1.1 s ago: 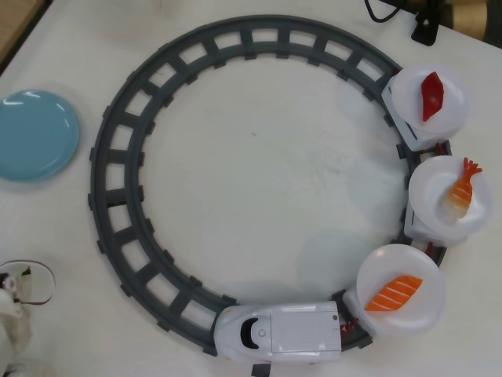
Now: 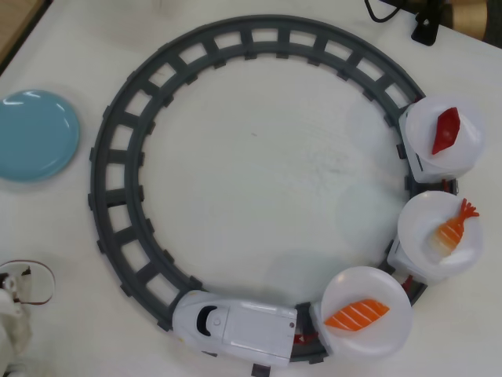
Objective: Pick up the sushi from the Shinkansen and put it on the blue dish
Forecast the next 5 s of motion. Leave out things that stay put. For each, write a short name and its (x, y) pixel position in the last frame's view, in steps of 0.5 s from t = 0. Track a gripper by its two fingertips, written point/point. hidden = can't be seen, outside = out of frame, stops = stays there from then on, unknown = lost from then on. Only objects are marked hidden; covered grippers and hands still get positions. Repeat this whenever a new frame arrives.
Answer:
orange salmon sushi: (358, 315) (338, 322) (318, 327) (297, 330) (276, 329) (255, 327) (235, 322) (216, 316) (200, 308) (184, 300) (169, 293)
shrimp sushi: (452, 231) (445, 248) (435, 265) (423, 281) (410, 294) (393, 307) (376, 317) (357, 326) (337, 331) (316, 335) (294, 338)
red tuna sushi: (446, 130) (449, 147) (451, 164) (451, 182) (449, 198) (445, 216) (438, 232) (431, 248) (420, 262) (407, 276) (393, 290)
white toy Shinkansen engine: (235, 328) (217, 323) (199, 315) (183, 305) (168, 293) (154, 279) (143, 266) (134, 251) (127, 235) (121, 218) (115, 200)
white round plate: (366, 312) (348, 320) (328, 327) (308, 330) (287, 331) (266, 330) (245, 327) (226, 322) (208, 314) (191, 304) (175, 294)
white round plate: (440, 234) (432, 250) (422, 265) (411, 279) (398, 292) (382, 304) (365, 313) (347, 320) (327, 325) (307, 327) (286, 330)
white round plate: (445, 135) (449, 151) (451, 168) (452, 185) (450, 202) (446, 219) (440, 236) (432, 251) (421, 265) (408, 279) (395, 293)
white robot gripper: (17, 352)/(24, 346) (17, 352)/(24, 346) (16, 353)/(22, 346) (9, 356)/(16, 350) outside outside (38, 278)/(67, 240) (63, 298)/(92, 255) (95, 310)/(121, 268) (119, 309)/(143, 273) (143, 308)/(164, 278)

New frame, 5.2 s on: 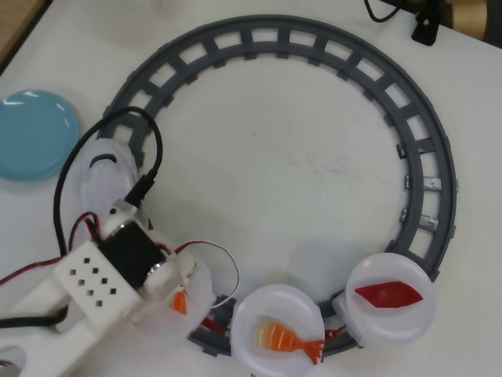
orange salmon sushi: (163, 290) (127, 213) (80, 162) (31, 137) (24, 137) stops
shrimp sushi: (285, 339) (263, 337) (240, 333) (218, 327) (198, 318) (179, 308) (162, 295) (146, 282) (132, 265) (119, 247) (110, 230)
red tuna sushi: (388, 295) (373, 305) (354, 313) (334, 320) (315, 324) (295, 326) (274, 325) (254, 324) (233, 319) (212, 312) (194, 303)
white toy Shinkansen engine: (112, 193) (110, 175) (110, 158) (112, 141) (117, 127) (123, 113) (131, 100) (139, 88) (149, 76) (161, 64) (174, 54)
white round plate: (168, 291) (151, 277) (138, 261) (127, 245) (118, 228) (112, 211) (109, 194) (106, 176) (105, 158) (107, 139) (111, 123)
white round plate: (278, 331) (256, 329) (235, 324) (215, 318) (197, 309) (180, 299) (165, 286) (150, 274) (137, 259) (126, 243) (117, 227)
white round plate: (390, 298) (373, 308) (355, 317) (335, 324) (315, 328) (295, 330) (275, 329) (254, 329) (233, 324) (213, 318) (194, 309)
white robot gripper: (153, 307)/(173, 280) (116, 231)/(133, 202) (71, 179)/(79, 150) (23, 154)/(26, 124) (16, 154)/(18, 123) (17, 155)/(20, 123) outside outside outside (4, 314)/(14, 302) (13, 332)/(22, 323)

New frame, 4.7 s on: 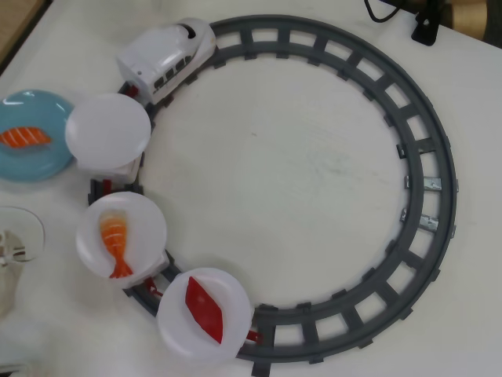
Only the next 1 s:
shrimp sushi: (115, 240) (107, 223) (100, 204)
red tuna sushi: (204, 309) (187, 300) (170, 288)
white toy Shinkansen engine: (166, 60) (179, 51) (195, 43)
white round plate: (108, 132) (112, 116) (120, 101)
white round plate: (122, 236) (115, 220) (108, 201)
white round plate: (205, 315) (187, 306) (170, 295)
white robot gripper: (4, 314)/(14, 302) (19, 344)/(27, 336) (19, 351)/(26, 344)

